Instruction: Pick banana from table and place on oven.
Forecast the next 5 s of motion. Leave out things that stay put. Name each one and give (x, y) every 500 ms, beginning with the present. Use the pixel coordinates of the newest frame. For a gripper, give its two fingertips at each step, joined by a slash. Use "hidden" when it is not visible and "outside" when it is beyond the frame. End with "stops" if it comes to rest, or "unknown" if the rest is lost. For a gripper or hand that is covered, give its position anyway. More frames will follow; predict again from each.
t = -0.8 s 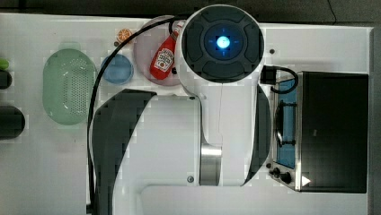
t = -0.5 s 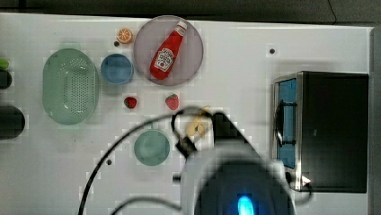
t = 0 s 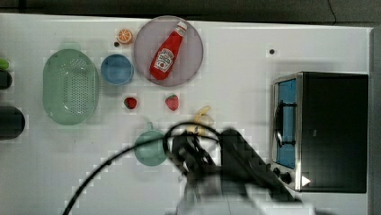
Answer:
peeled yellow banana: (199, 123) hidden hidden (199, 123) hidden hidden hidden hidden (233, 107) (285, 116) (339, 133)
gripper: (225, 182)/(193, 143) (215, 143)/(194, 118) (209, 135)/(192, 114) (212, 128)/(196, 108) (205, 138)/(190, 119) (202, 135)/(196, 127) (202, 131)/(196, 123) (207, 138)/(200, 129) (227, 111)/(218, 100) (301, 127)/(295, 115) (356, 157)/(349, 147)

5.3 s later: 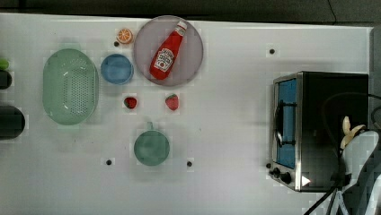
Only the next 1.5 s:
gripper: (369, 157)/(357, 145) (368, 154)/(340, 130) (331, 143)/(302, 119) (247, 150)/(214, 116)

